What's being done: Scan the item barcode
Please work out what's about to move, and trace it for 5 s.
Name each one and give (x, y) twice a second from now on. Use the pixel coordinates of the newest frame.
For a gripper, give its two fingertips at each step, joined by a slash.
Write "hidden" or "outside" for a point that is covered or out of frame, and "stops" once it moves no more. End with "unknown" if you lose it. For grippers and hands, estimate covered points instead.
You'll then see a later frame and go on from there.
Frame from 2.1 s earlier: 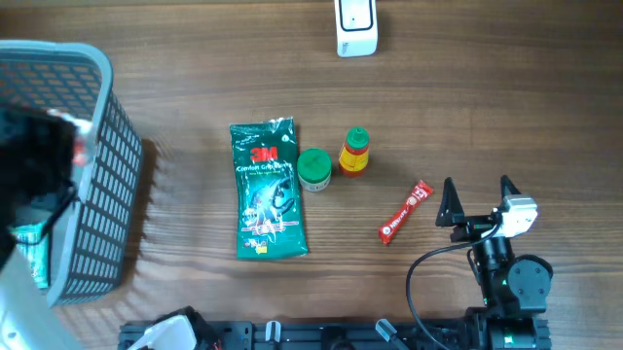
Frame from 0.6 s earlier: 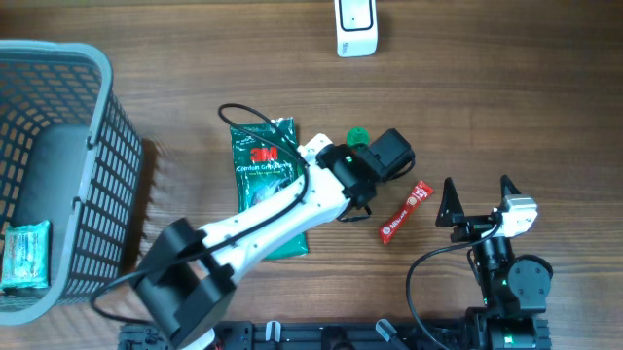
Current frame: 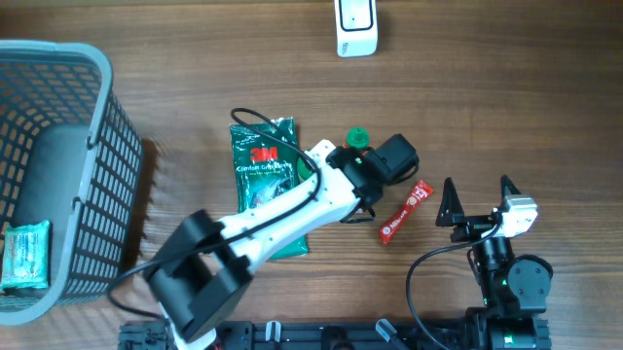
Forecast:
light teal wipes packet: (26, 256) (26, 256) (26, 256) (26, 256) hidden hidden hidden hidden hidden hidden (311, 224)
robot's left gripper: (340, 195)/(352, 185) (218, 118)/(236, 94) outside (17, 236)/(19, 196) (26, 253)/(34, 220) (31, 259)/(35, 237) (38, 233)/(38, 233) (14, 96)/(14, 95) (195, 128)/(195, 127) (288, 197)/(288, 197) (317, 217)/(318, 215)

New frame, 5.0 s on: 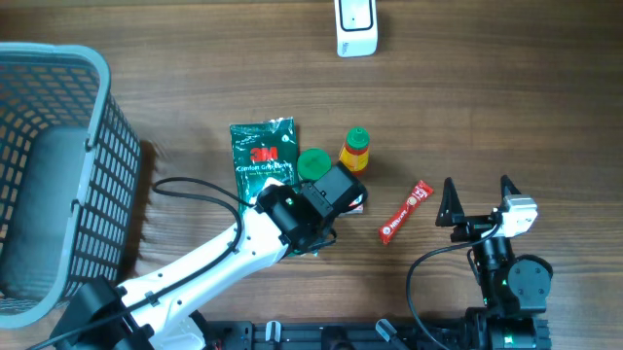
robot's left gripper: (317, 217)/(318, 215) (317, 224)/(327, 203) (314, 229)/(329, 197) (243, 230)/(269, 189) (200, 241)/(232, 195) (200, 240)/(232, 195) (200, 240)/(232, 195) (146, 258)/(165, 203) (131, 274)/(138, 215) stops
robot's right gripper: (448, 179)/(500, 177) (448, 179)/(500, 177) (448, 179)/(500, 177) (448, 179)/(500, 177) (448, 179)/(500, 177) (449, 179)/(499, 177) (475, 169)/(474, 186) (438, 176)/(454, 185) (421, 128)/(444, 142) (373, 165)/(403, 175) (343, 212)/(373, 209)

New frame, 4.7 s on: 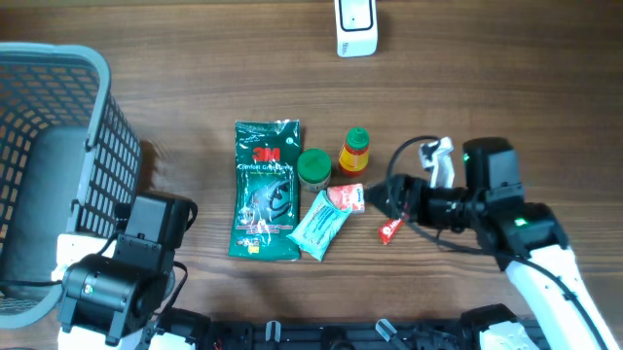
small red and white pack: (346, 198) (346, 198) (346, 198) (346, 198) (346, 198) (341, 202) (335, 207) hidden hidden hidden hidden
light teal wipes packet: (319, 226) (319, 226) (319, 226) (319, 226) (319, 226) (308, 230) (294, 233) (289, 220) (283, 206) (310, 167) (359, 111)
robot's right gripper: (366, 194)/(396, 203) (330, 222)/(362, 217) (328, 229)/(360, 230) (332, 230)/(361, 239) (323, 221)/(351, 233) (319, 212)/(325, 216) (290, 230)/(293, 225) (324, 300)/(319, 294) (303, 243)/(303, 238) (305, 237)/(308, 239) (344, 231)/(346, 231)

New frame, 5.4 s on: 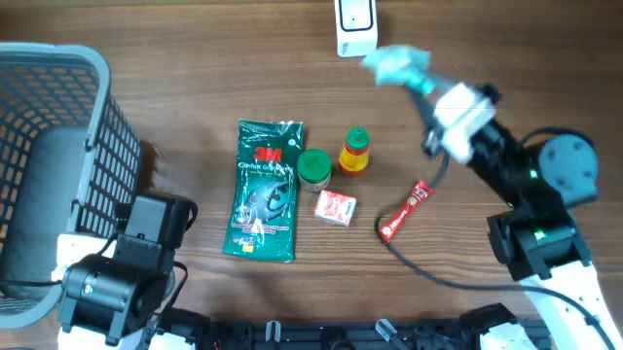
light teal wipes packet: (397, 66) (432, 67) (401, 20) (386, 2) (442, 5) (586, 95) (620, 174) (620, 184) stops
red stick sachet: (406, 212) (406, 212) (406, 212) (406, 212) (406, 212) (406, 212) (406, 212) (406, 212) (405, 213) (404, 214) (384, 196)
robot's right gripper: (406, 65)/(413, 59) (434, 75)/(438, 79) (415, 20)/(415, 24) outside outside outside outside (546, 94)/(574, 144) (405, 202)/(426, 214) (392, 219)/(405, 226) (402, 217)/(403, 217)

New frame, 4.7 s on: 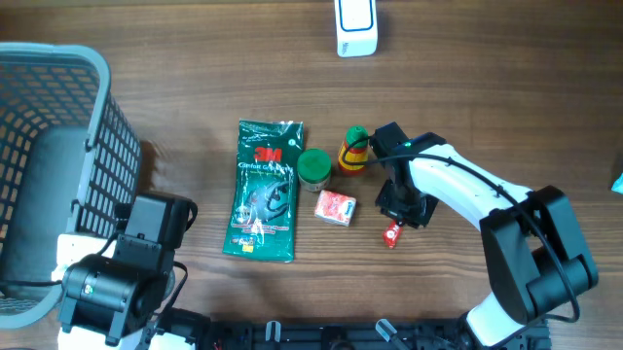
red stick sachet: (404, 214) (370, 184) (339, 164) (330, 167) (349, 125) (379, 81) (393, 35) (364, 23) (448, 59) (583, 109) (609, 139)
robot's right gripper: (396, 217)/(409, 223) (404, 224)/(404, 224) (333, 171)/(333, 171) (322, 186)/(322, 185) (329, 203)/(329, 202) (376, 94)/(376, 93) (395, 45)/(395, 45) (342, 35)/(342, 35) (378, 28)/(378, 29) (595, 116)/(596, 118) (608, 78)/outside

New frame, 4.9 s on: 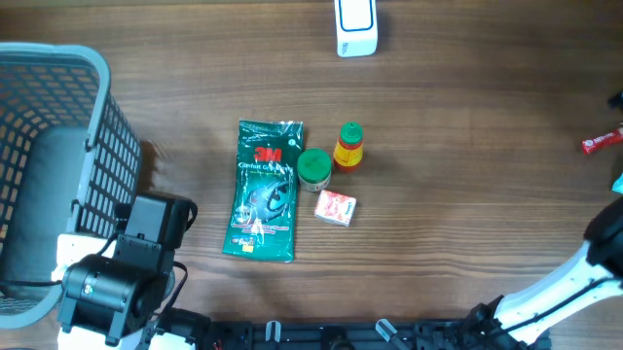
red sauce bottle with green cap: (349, 148) (349, 148) (349, 148) (349, 148) (361, 148) (382, 149) (393, 150) (388, 150) (384, 150) (379, 144) (373, 155)
robot's right gripper: (616, 101)/outside (444, 75)/(483, 105) (326, 113)/(377, 116) (335, 138)/(360, 136) (363, 141)/(378, 135) (376, 135)/(418, 109) (435, 74)/(458, 123) (404, 124)/(417, 167) (376, 133)/(389, 174) (363, 136)/(368, 153) (357, 115)/(356, 131)

